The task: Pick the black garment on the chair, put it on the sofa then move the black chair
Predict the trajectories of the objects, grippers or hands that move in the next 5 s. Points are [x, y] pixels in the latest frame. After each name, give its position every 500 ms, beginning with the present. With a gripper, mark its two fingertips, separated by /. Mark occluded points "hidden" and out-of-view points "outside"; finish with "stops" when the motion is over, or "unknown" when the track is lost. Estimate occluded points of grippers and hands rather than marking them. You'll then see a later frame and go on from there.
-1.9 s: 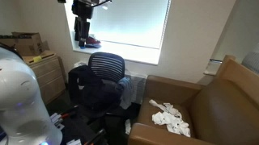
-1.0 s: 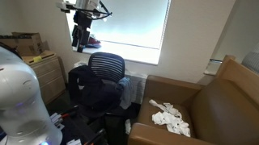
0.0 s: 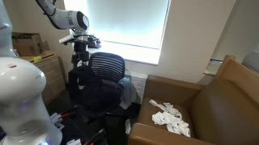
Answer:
gripper: [84, 68]/[76, 70] [86, 73]/[81, 71] [84, 83]/[79, 81] [89, 85]/[86, 83] [95, 87]/[93, 85] [98, 89]/[98, 86] [99, 94]/[102, 90] [99, 95]/[103, 92] [100, 100]/[104, 96] [102, 101]/[105, 97] [103, 100]/[105, 98]

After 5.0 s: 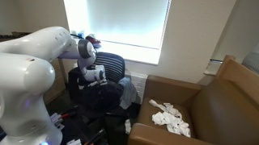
black garment: [95, 89] [95, 89] [96, 89] [97, 86] [99, 83] [100, 82] [106, 72] [117, 66] [124, 60] [139, 53] [155, 50]
light blue garment: [126, 92] [126, 92] [126, 92] [126, 93] [126, 110] [124, 127] [123, 130] stops
gripper: [103, 100]/[105, 98] [104, 99]/[104, 99] [109, 84]/[109, 83] [110, 68]/[111, 68] [111, 57]/[111, 56] [111, 58]/[111, 57] [121, 42]/[122, 41] [136, 30]/[137, 29] [139, 29]/[139, 28] [155, 11]/[156, 11] [179, 2]/[180, 1]

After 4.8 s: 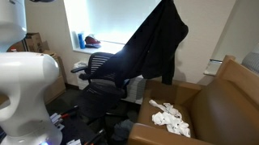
black garment: [152, 48] [161, 53] [187, 65] [212, 88] [214, 95] [224, 111] [227, 116] [225, 115] [223, 118] [220, 122] [217, 127]
gripper: [171, 2]/[172, 2] [176, 6]/[177, 6] [201, 18]/[202, 18] [244, 32]/[245, 32] [243, 47]/[245, 48] outside outside outside [246, 59]/[247, 60] [257, 94]/[257, 95] [256, 92]/[257, 94]

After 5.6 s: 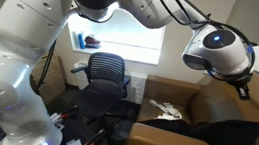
gripper: [243, 86]/[248, 98] [209, 90]/[216, 105] [198, 92]/[206, 106] [164, 91]/[170, 102] [164, 92]/[169, 102] [160, 93]/[162, 103] [160, 95]/[161, 105] [163, 102]/[161, 112] [161, 104]/[159, 113] [158, 111]/[154, 120] [167, 96]/[162, 105]

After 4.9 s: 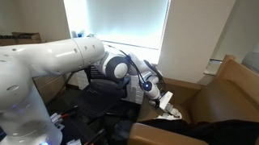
gripper: [164, 100]/[159, 108] [169, 96]/[163, 104] [161, 104]/[154, 110] [160, 106]/[152, 112] [156, 112]/[148, 117] [167, 117]/[157, 121] [167, 116]/[157, 121] [160, 118]/[151, 123] [157, 111]/[149, 118] [146, 98]/[142, 106] [161, 81]/[158, 90]

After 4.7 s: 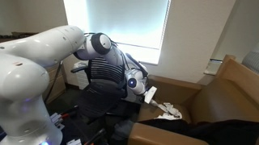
gripper: [150, 93]/[146, 102] [161, 82]/[159, 91] [165, 91]/[166, 102] [155, 91]/[157, 102] [133, 88]/[136, 96] [128, 91]/[132, 98] [123, 90]/[130, 95] [122, 88]/[130, 92] [121, 87]/[130, 90] [117, 82]/[126, 84] [115, 82]/[124, 85]

